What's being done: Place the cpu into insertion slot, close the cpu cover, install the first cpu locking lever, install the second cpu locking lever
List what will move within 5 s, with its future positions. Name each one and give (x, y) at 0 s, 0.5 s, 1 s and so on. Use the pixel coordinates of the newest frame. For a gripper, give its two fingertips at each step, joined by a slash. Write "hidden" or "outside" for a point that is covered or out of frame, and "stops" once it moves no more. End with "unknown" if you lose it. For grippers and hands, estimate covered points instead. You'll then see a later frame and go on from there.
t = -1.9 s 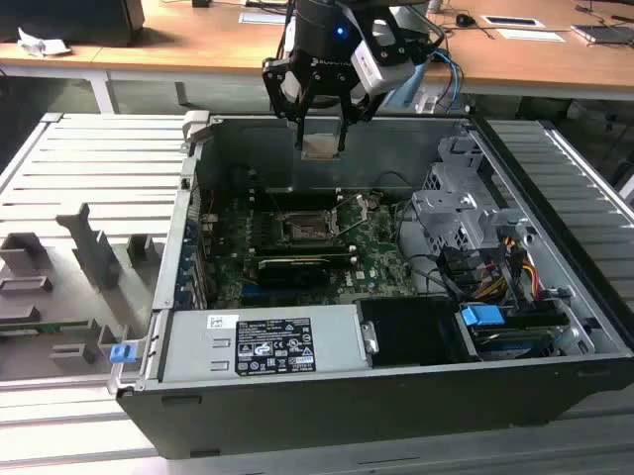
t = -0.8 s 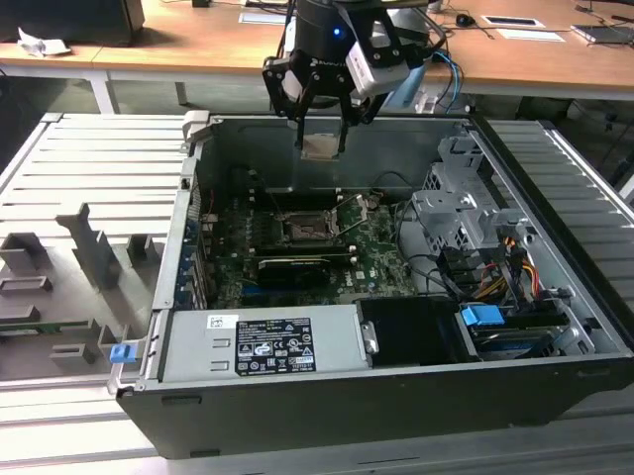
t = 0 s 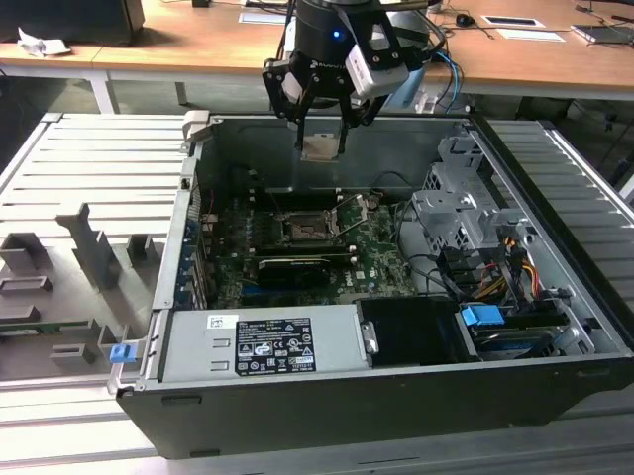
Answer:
square silver CPU: (320, 148) (320, 148) (320, 149) (320, 151) (320, 151) (320, 152) (320, 154) (321, 156) (321, 157) (321, 162) (320, 166)
gripper: (337, 153)/(302, 150) (337, 153)/(302, 150) (338, 154)/(303, 150) (337, 156)/(303, 152) (337, 157)/(303, 153) (338, 158)/(304, 153) (339, 161)/(306, 153) (340, 163)/(307, 154) (340, 165)/(309, 154) (340, 168)/(311, 155) (340, 172)/(313, 157)

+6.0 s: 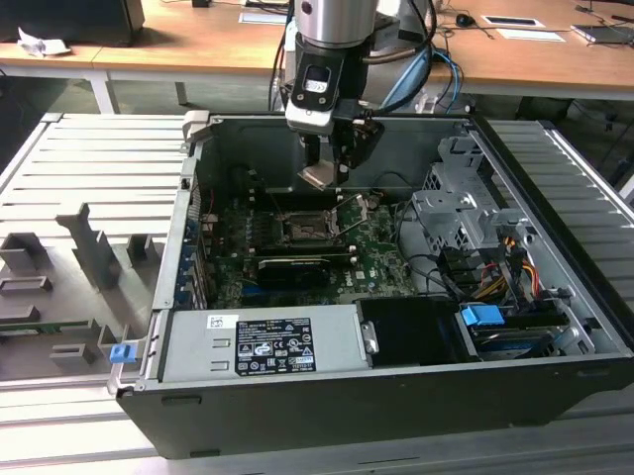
square silver CPU: (320, 174) (320, 180) (320, 185) (319, 191) (319, 197) (318, 202) (317, 208) (317, 212) stops
gripper: (338, 186)/(314, 169) (337, 193)/(315, 175) (336, 198)/(316, 180) (335, 203)/(317, 184) (333, 211)/(319, 191) (331, 218)/(321, 197) (329, 223)/(320, 202) (328, 228)/(321, 206) (326, 230)/(321, 208) (324, 229)/(319, 207) (321, 231)/(317, 210)

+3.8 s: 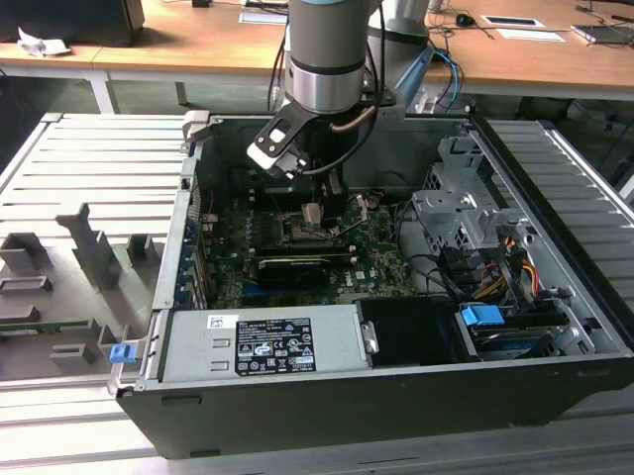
square silver CPU: (317, 214) (316, 215) (315, 216) (311, 216) (308, 217) (306, 219) (306, 223) stops
gripper: (327, 230)/(322, 208) (325, 229)/(320, 207) (322, 231)/(318, 210) (318, 231)/(314, 210) (313, 231)/(309, 211) (311, 233)/(307, 213) (310, 236)/(307, 216) stops

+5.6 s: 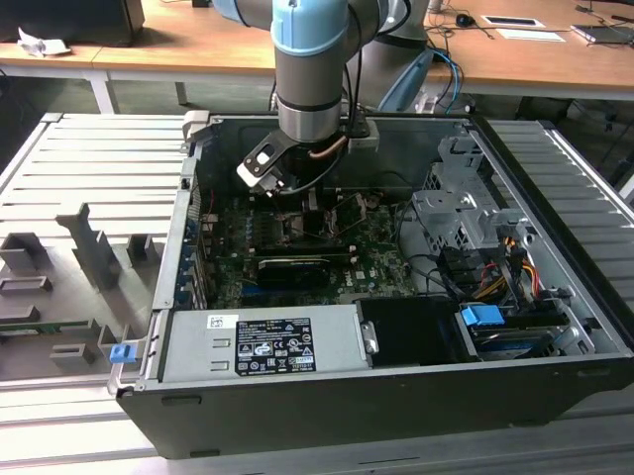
gripper: (311, 241)/(308, 218) (311, 238)/(308, 215) (310, 231)/(309, 221) (310, 225)/(310, 225) (311, 223)/(311, 223) (315, 223)/(315, 223) (315, 221)/(315, 220) (315, 218)/(315, 218) stops

